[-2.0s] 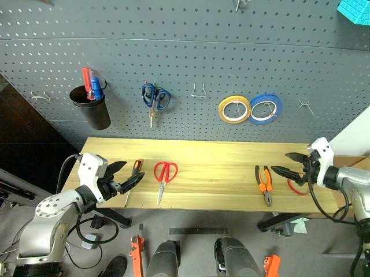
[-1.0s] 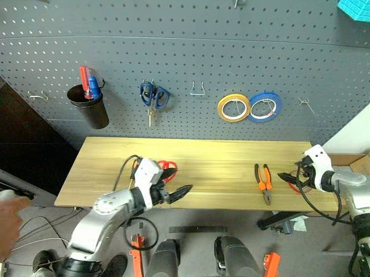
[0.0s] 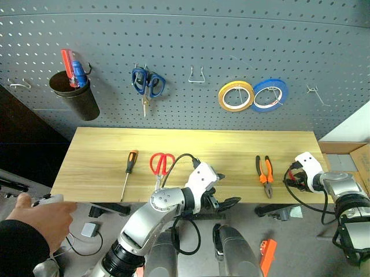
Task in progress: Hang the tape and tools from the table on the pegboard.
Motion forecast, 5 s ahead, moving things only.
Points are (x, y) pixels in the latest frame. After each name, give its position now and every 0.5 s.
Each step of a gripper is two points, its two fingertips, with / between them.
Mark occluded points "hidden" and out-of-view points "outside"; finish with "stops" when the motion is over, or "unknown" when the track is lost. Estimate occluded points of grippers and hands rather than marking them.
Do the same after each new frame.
red tape roll: (301, 175) (307, 169) (324, 153) (337, 103) (310, 107) (297, 103) (293, 106) (291, 106) (296, 103) (309, 99) (313, 97)
black and orange screwdriver: (129, 171) (130, 170) (129, 171) (125, 179) (127, 181) (127, 180) (129, 179) (129, 179) (128, 175) (128, 170) (127, 168)
left gripper: (225, 176)/(241, 199) (224, 166)/(240, 188) (225, 151)/(240, 173) (239, 128)/(254, 151) (233, 118)/(252, 137) (228, 115)/(247, 134) (223, 114)/(242, 132) (209, 127)/(227, 144) (192, 162)/(207, 180) (190, 171)/(205, 190) (192, 171)/(208, 189)
right gripper: (293, 176)/(284, 181) (299, 170)/(294, 174) (312, 156)/(308, 158) (322, 107)/(317, 108) (297, 111)/(293, 113) (286, 107)/(282, 109) (283, 109)/(277, 110) (292, 133)/(268, 140) (277, 158)/(258, 164) (273, 167)/(254, 169) (271, 169)/(253, 170)

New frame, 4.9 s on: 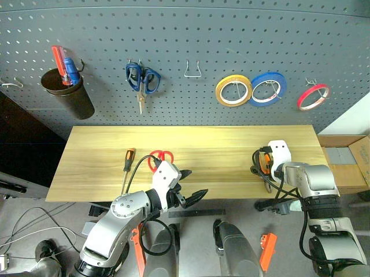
red tape roll: (313, 97) (312, 97) (314, 97) (306, 106) (295, 115) (293, 113) (298, 107) (303, 103) (304, 102) (306, 102) (307, 101)
orange and black pliers: (265, 170) (265, 170) (262, 170) (224, 144) (193, 89) (175, 51) (168, 30) (182, 27) (190, 36) (197, 52) (195, 66)
red-handled scissors: (160, 168) (160, 168) (160, 168) (160, 173) (160, 179) (159, 178) (159, 174) (159, 170) stops
black and orange screwdriver: (127, 168) (127, 168) (128, 168) (129, 173) (131, 179) hidden hidden hidden hidden hidden hidden
left gripper: (192, 171)/(208, 189) (191, 168)/(208, 186) (186, 161)/(203, 179) (165, 125)/(185, 140) (146, 112)/(170, 123) (140, 114)/(166, 122) (135, 113)/(163, 120) (134, 112)/(164, 119) (135, 112)/(165, 119) (136, 113)/(165, 120) (135, 115)/(164, 122)
right gripper: (272, 168)/(252, 170) (269, 170)/(258, 172) (268, 170)/(260, 173) (229, 144)/(220, 153) (198, 91)/(188, 102) (180, 53)/(168, 65) (173, 31)/(158, 42) (186, 28)/(170, 34) (195, 36)/(179, 42) (201, 55)/(187, 61) (210, 58)/(183, 66)

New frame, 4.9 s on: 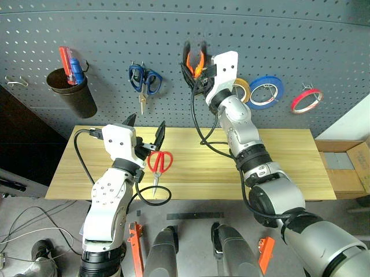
red tape roll: (307, 101) (308, 101) (307, 101) (303, 101) (301, 101) (302, 103) (301, 105) (301, 106) (301, 107) (297, 110) (294, 112)
orange and black pliers: (195, 66) (194, 65) (194, 65) (191, 66) (190, 67) (192, 68) (193, 70) (194, 72) (195, 73) (194, 77) (193, 80)
red-handled scissors: (159, 169) (159, 169) (159, 169) (157, 170) (157, 170) (157, 166) (156, 155) (154, 144) (138, 102) (140, 102) (144, 105)
left gripper: (136, 114)/(165, 121) (131, 122)/(159, 129) (135, 151)/(158, 154) (143, 173)/(159, 174) (149, 177)/(158, 177) (153, 172)/(157, 173) (151, 164)/(155, 164) (150, 155)/(154, 155) (137, 115)/(142, 116) (139, 115)/(144, 116) (142, 117)/(146, 118)
right gripper: (206, 56)/(180, 63) (223, 67)/(195, 76) (220, 116)/(199, 132) (212, 158)/(197, 178) (210, 166)/(197, 186) (211, 164)/(197, 183) (211, 158)/(197, 177) (211, 152)/(198, 171) (217, 109)/(199, 125) (217, 96)/(198, 113) (216, 95)/(196, 111)

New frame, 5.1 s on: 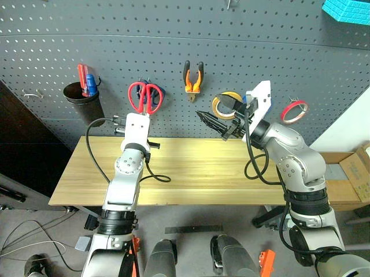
red tape roll: (294, 112) (291, 112) (292, 112) (291, 112) (295, 106) (298, 103) (301, 102) (301, 102) (304, 103) (298, 120) (290, 123)
orange and black pliers: (193, 81) (191, 81) (192, 81) (191, 80) (191, 73) (192, 68) (192, 66) (192, 66) (194, 67) (201, 88) (198, 93)
red-handled scissors: (145, 106) (149, 104) (148, 104) (147, 103) (140, 95) (139, 93) (139, 91) (141, 91) (140, 91) (155, 102) (156, 110)
black and orange screwdriver: hidden hidden (128, 177) (128, 176) (126, 173) (126, 170) (126, 167) (128, 164) (121, 147) (84, 63) (51, 31)
left gripper: (142, 117)/(146, 118) (143, 115)/(153, 117) (107, 141)/(128, 142) (106, 159)/(127, 160) (115, 164)/(130, 164) (121, 162)/(131, 163) (124, 159)/(131, 160) (125, 156)/(132, 157) (117, 140)/(125, 141) (79, 56)/(89, 55) (45, 24)/(53, 22)
right gripper: (216, 95)/(196, 111) (214, 95)/(194, 111) (208, 112)/(189, 131) (201, 128)/(184, 146) (199, 135)/(183, 153) (199, 137)/(183, 154) (199, 133)/(183, 152) (199, 128)/(183, 146) (194, 117)/(179, 136) (182, 91)/(162, 113) (180, 90)/(160, 113)

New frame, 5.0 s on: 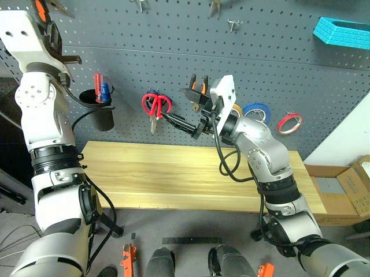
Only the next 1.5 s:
red tape roll: (290, 123) (286, 124) (282, 123) (281, 125)
red-handled scissors: (156, 110) (155, 110) (148, 111) (150, 114)
black and orange screwdriver: (51, 31) (83, 61) (92, 86) (101, 105)
left gripper: (45, 24)/(53, 22) (79, 57)/(87, 56) (82, 72)/(96, 72) (65, 55)/(101, 58)
right gripper: (180, 90)/(160, 113) (180, 92)/(161, 114) (184, 95)/(164, 116) (185, 96)/(167, 118)

